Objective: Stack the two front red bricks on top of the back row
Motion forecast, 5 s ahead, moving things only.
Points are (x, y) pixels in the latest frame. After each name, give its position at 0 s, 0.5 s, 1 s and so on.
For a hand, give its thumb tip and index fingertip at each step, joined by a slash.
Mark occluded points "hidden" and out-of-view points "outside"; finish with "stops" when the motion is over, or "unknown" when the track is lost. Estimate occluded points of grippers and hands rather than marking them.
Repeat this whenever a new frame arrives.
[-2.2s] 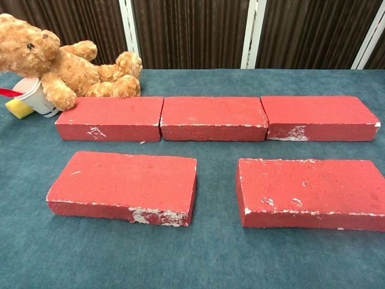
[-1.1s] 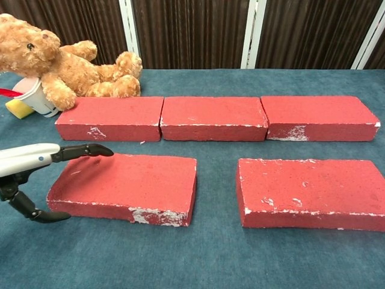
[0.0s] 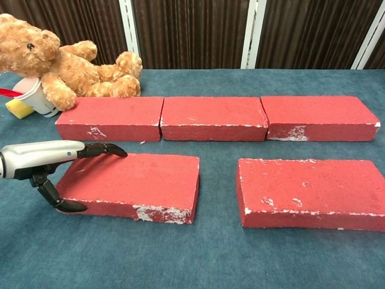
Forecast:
red brick with large white patch: (129, 187) (132, 172) (131, 127) (137, 93) (150, 92) (154, 99) (154, 102) (152, 102) stops
left robot hand: (87, 208)/(128, 156) (90, 196)/(127, 141) (95, 148)/(126, 98) (107, 111)/(132, 67) (122, 110)/(144, 69) (125, 116)/(147, 76) (126, 118)/(148, 80) (124, 118)/(146, 81) (123, 115)/(146, 77) (106, 118)/(133, 73) (81, 126)/(112, 73)

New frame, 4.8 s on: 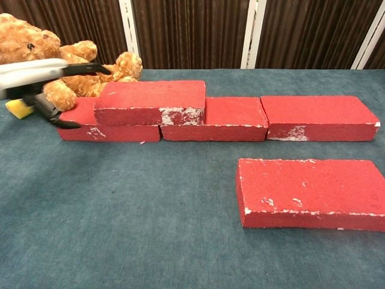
red brick with small white chips: (319, 194) (319, 194) (309, 188) (307, 170) (298, 92) (283, 61) (275, 84) (267, 97) (263, 100) stops
right robot hand: outside (353, 219)/(301, 146) (319, 217)/(278, 150) (307, 200)/(273, 135) (303, 121)/(269, 59) (287, 84)/(256, 35) (279, 104)/(248, 60) (272, 116)/(241, 75) (267, 118)/(237, 77) (266, 119)/(235, 78) (308, 106)/(281, 51)

